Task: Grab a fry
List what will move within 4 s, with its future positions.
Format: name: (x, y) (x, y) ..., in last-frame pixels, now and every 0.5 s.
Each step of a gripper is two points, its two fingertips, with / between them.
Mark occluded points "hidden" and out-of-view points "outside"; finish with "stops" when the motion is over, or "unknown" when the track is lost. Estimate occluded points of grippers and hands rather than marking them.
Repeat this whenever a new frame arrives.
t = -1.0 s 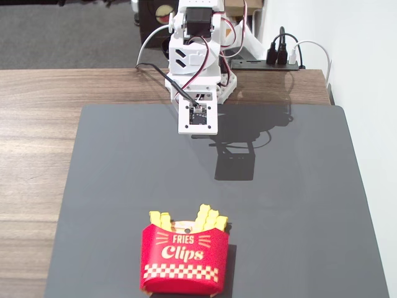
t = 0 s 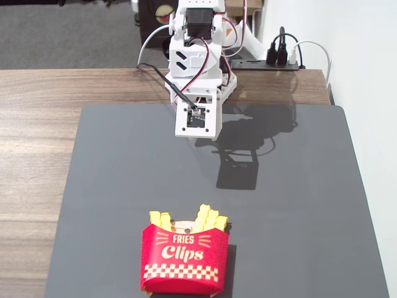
yellow fry clip: (197, 235) (197, 235) (197, 235) (196, 236) (194, 237) (193, 238) (195, 230) (199, 203) (202, 178)
gripper: (192, 141)/(207, 142) (195, 164)/(212, 166) (195, 194)/(212, 198) (194, 217)/(212, 221) (196, 220)/(212, 224) (197, 219)/(204, 221) (199, 213)/(205, 214) (202, 175)/(207, 176) (201, 139)/(207, 140)

